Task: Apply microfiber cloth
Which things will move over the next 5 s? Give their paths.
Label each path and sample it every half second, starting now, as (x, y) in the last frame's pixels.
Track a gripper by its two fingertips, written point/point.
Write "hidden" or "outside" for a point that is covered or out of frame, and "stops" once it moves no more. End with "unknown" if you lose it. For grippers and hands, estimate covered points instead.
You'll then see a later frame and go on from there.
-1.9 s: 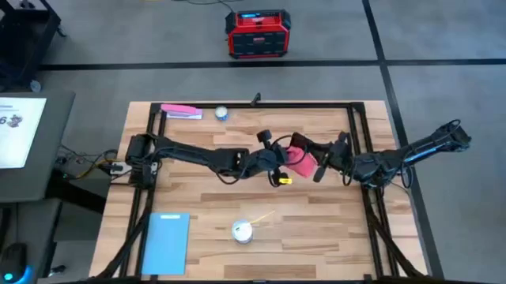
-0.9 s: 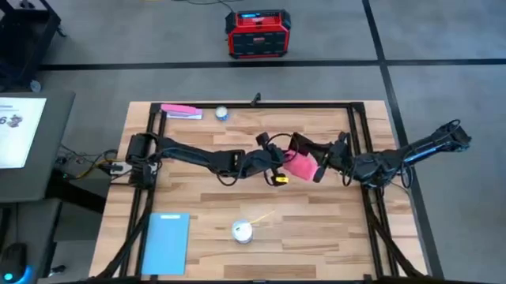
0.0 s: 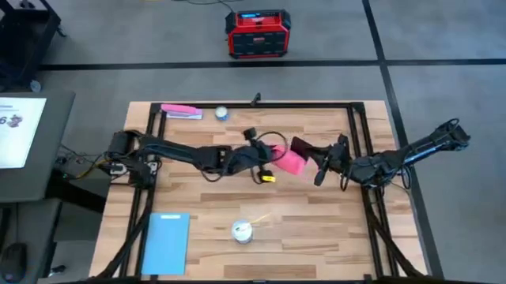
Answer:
pink microfiber cloth: (289, 160) (248, 171) (233, 177) stops
left gripper: (281, 151)/(281, 155) (240, 159)/(240, 163) (226, 168)/(226, 171) (223, 172)/(223, 175) (226, 170)/(227, 179) (223, 180)/(224, 190) (222, 206)/(220, 211) (232, 224)/(231, 227) (235, 231)/(234, 234) (235, 235)/(234, 237) (231, 244)/(229, 246)

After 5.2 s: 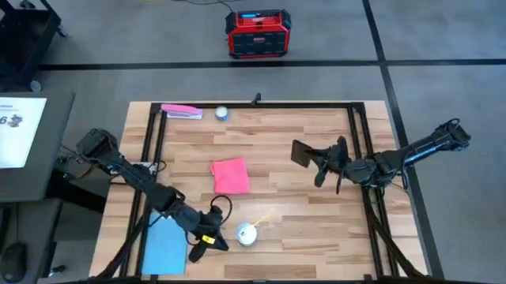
black smartphone: (302, 154) (302, 154) (302, 154) (302, 154) (301, 155) (297, 158) (283, 163) (276, 168) (273, 171) stops
spray can with straw: (246, 235) (247, 234) (253, 225) (261, 219) stops
left gripper: (229, 248)/(228, 250) (240, 247)/(238, 250) (251, 235)/(249, 238) (258, 227)/(256, 231) (255, 227)/(253, 230) (239, 222)/(238, 224) (230, 179)/(230, 181) (232, 161)/(231, 164) (238, 156)/(237, 159) (251, 163)/(250, 165) (260, 161)/(259, 163)
right gripper: (305, 152)/(306, 149) (305, 152)/(306, 149) (305, 152)/(306, 149) (305, 152)/(306, 149) (304, 153)/(305, 150) (301, 158)/(302, 155) (287, 165)/(288, 162) (279, 171)/(280, 170) (273, 177)/(275, 178) (272, 180)/(273, 182) (271, 180)/(271, 183)

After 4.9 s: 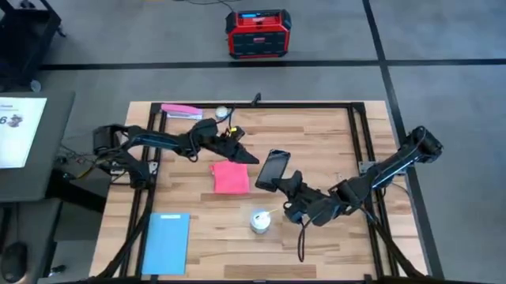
black smartphone: (273, 170) (270, 170) (267, 169) (265, 166) (265, 164) (264, 157) (262, 148) (258, 146) (251, 144) (246, 143) (245, 143)
left gripper: (259, 161)/(259, 163) (262, 159)/(261, 162) (264, 158)/(263, 161) (263, 160)/(262, 163) (263, 160)/(262, 162) (262, 152)/(261, 155) (259, 144)/(258, 146) (255, 142)/(255, 145) (248, 141)/(248, 144) (243, 140)/(242, 143) (242, 140)/(241, 144)
right gripper: (272, 181)/(272, 183) (269, 180)/(269, 182) (266, 179)/(266, 181) (264, 176)/(264, 179) (265, 175)/(265, 178) (266, 163)/(268, 171) (274, 148)/(273, 159) (292, 147)/(285, 158) (303, 158)/(301, 164) (308, 174)/(310, 176) (283, 212)/(284, 214)

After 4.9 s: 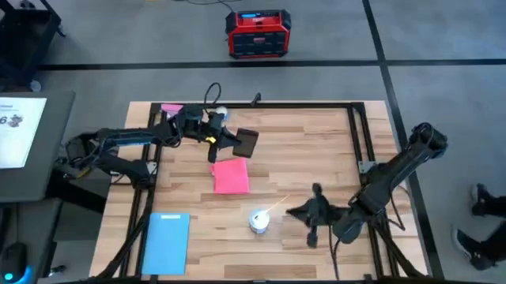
spray can with straw: (259, 222) (259, 222) (260, 220) (259, 216) stops
left gripper: (242, 140)/(241, 144) (242, 140)/(241, 144) (243, 141)/(242, 144) (243, 141)/(243, 144) (244, 141)/(243, 144) (244, 139)/(244, 142) (246, 138)/(246, 141) (249, 139)/(249, 142) (250, 142)/(250, 145) (241, 146)/(241, 149) (236, 150)/(236, 153)
right gripper: (286, 211)/(288, 212) (268, 217)/(270, 219) (264, 215)/(266, 217) (262, 210)/(264, 212) (261, 208)/(263, 210) (261, 206)/(263, 208) (262, 204)/(263, 206) (266, 198)/(268, 200) (270, 192)/(271, 193) (266, 194)/(267, 191) (259, 197)/(260, 190)

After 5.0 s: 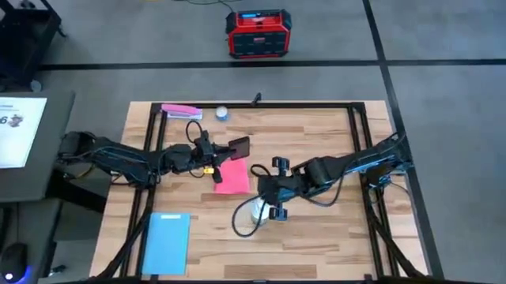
black smartphone: (239, 148) (239, 148) (239, 151) (241, 153) (243, 154) (243, 154) (242, 153) (241, 152) (242, 157) stops
left gripper: (236, 150)/(236, 153) (236, 149)/(236, 152) (236, 152)/(236, 155) (239, 154)/(239, 157) (240, 155)/(240, 159) (240, 155)/(240, 158) (240, 155)/(240, 158) (239, 154)/(239, 157) (239, 159)/(240, 162) stops
right gripper: (259, 197)/(260, 190) (254, 199)/(255, 191) (256, 205)/(257, 196) stops

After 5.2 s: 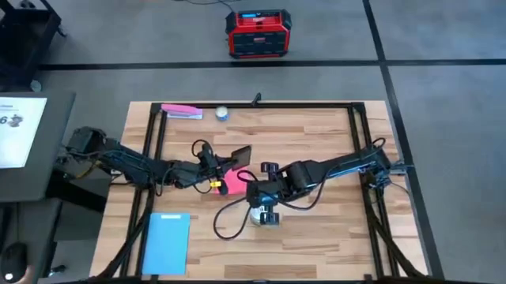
black smartphone: (241, 158) (240, 157) (239, 157) (237, 156) (237, 156) (237, 156) (237, 156) (237, 156) (237, 157) (235, 155) (231, 152)
left gripper: (238, 159)/(239, 163) (237, 159)/(238, 162) (235, 158)/(236, 161) (234, 158)/(235, 161) (234, 158)/(235, 161) (234, 158)/(235, 161) (234, 158)/(235, 161) (234, 158)/(235, 161) (234, 158)/(235, 161) (231, 157)/(232, 160) (228, 154)/(229, 157)

